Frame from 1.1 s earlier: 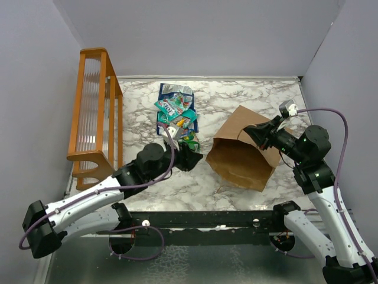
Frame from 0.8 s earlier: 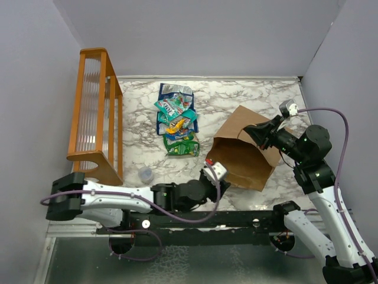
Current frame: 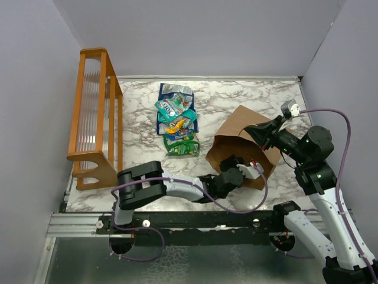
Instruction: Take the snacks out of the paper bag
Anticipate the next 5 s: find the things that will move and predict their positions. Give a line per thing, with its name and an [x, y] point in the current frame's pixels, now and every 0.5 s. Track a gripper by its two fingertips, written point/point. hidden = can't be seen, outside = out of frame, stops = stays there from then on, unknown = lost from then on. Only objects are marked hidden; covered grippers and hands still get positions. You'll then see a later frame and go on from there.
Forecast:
left gripper: [231, 156]/[242, 159] [239, 146]/[250, 150] [246, 138]/[257, 142] [251, 135]/[261, 139] [254, 134]/[264, 139] [250, 139]/[254, 142] [237, 160]/[241, 164] [214, 163]/[216, 167] [177, 131]/[181, 133] [182, 123]/[188, 122] [188, 116]/[194, 112]

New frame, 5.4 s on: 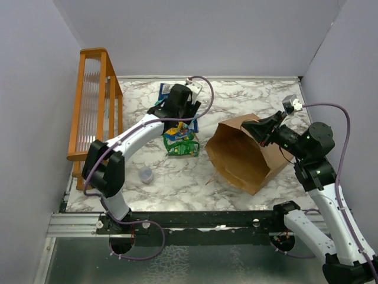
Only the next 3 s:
brown paper bag: [249, 153] [245, 146] [243, 140] [247, 136] [249, 133] stops
left gripper: [193, 111]/[200, 104] [179, 105]/[185, 102] [165, 98]/[172, 99] [162, 95]/[170, 96] [142, 82]/[160, 85] [99, 65]/[134, 70] [83, 70]/[119, 73]
right gripper: [241, 124]/[245, 122] [248, 115]/[251, 113] [257, 106]/[260, 105] [265, 98]/[278, 96] [279, 93]/[304, 90] [298, 94]/[331, 92] [298, 95]/[332, 92]

